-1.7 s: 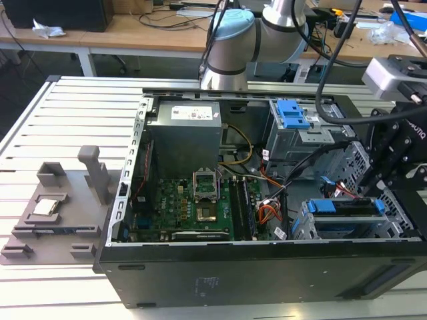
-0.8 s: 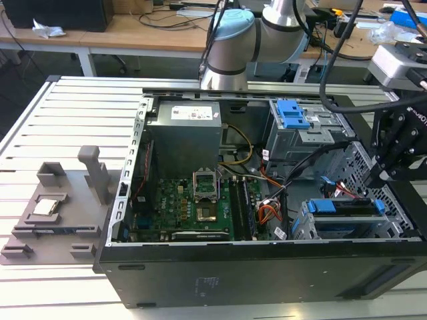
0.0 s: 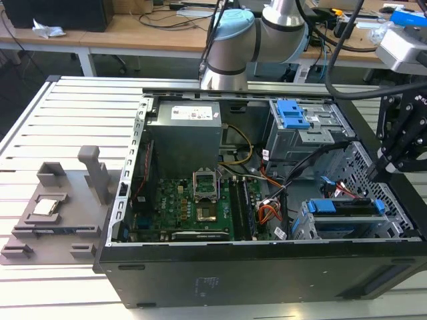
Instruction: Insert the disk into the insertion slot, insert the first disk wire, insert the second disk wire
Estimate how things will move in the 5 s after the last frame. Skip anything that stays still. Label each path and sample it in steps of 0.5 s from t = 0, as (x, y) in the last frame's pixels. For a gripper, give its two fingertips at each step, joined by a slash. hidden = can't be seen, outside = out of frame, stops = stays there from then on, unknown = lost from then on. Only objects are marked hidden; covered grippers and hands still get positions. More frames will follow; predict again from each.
gripper: (379, 174)/(380, 174) (380, 173)/(380, 173) (380, 173)/(380, 173) (380, 173)/(380, 173) (378, 173)/(378, 174) (372, 174)/(372, 174) (358, 173)/(359, 174) (349, 172)/(349, 172) (344, 168)/(344, 168) (339, 167)/(339, 167) (336, 170)/(336, 170)

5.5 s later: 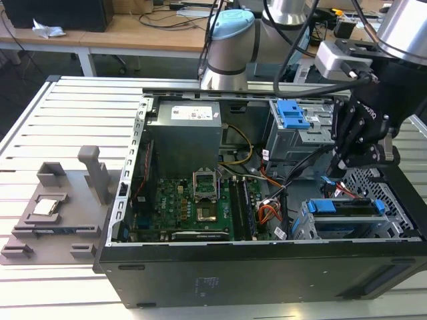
gripper: (337, 172)/(337, 172) (335, 167)/(340, 177) (335, 166)/(341, 179) (334, 166)/(340, 179) (334, 169)/(341, 182) (331, 173)/(338, 186) (329, 177)/(335, 190) (328, 178)/(334, 191) (328, 179)/(334, 192) (327, 180)/(334, 193) (329, 184)/(332, 190)

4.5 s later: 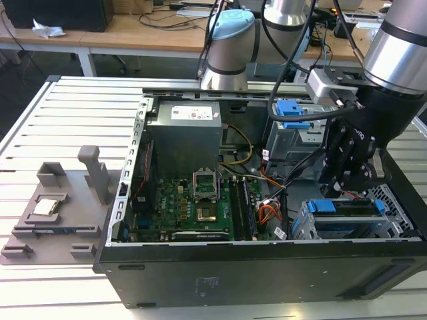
gripper: (327, 180)/(334, 193) (329, 184)/(332, 190) (329, 184)/(331, 190) (333, 179)/(336, 184) (339, 189)/(342, 195) (347, 192)/(350, 198) (349, 192)/(352, 198) (349, 192)/(352, 198) (349, 192)/(352, 198) (348, 190)/(353, 200) (350, 195)/(351, 195)

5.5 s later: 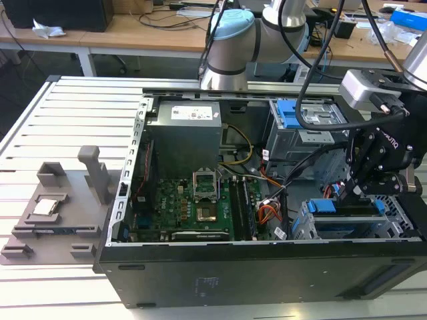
gripper: (350, 195)/(351, 195) (353, 192)/(353, 193) (354, 192)/(355, 192) (352, 188)/(357, 196) (348, 183)/(352, 191) (345, 185)/(349, 192) (346, 188)/(350, 195) (343, 187)/(347, 194) (345, 192)/(350, 199) (345, 195)/(350, 202) (345, 196)/(350, 203)

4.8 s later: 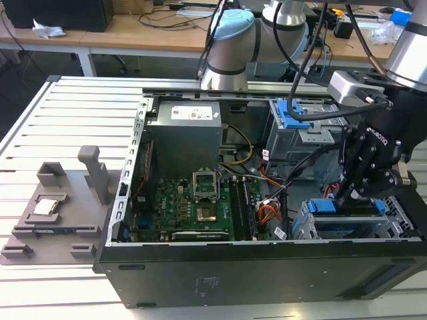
gripper: (345, 196)/(350, 203) (346, 196)/(350, 202) (347, 198)/(349, 201) (347, 197)/(349, 200) (348, 191)/(350, 195) (348, 191)/(350, 194) (351, 190)/(353, 194) (354, 192)/(356, 196) stops

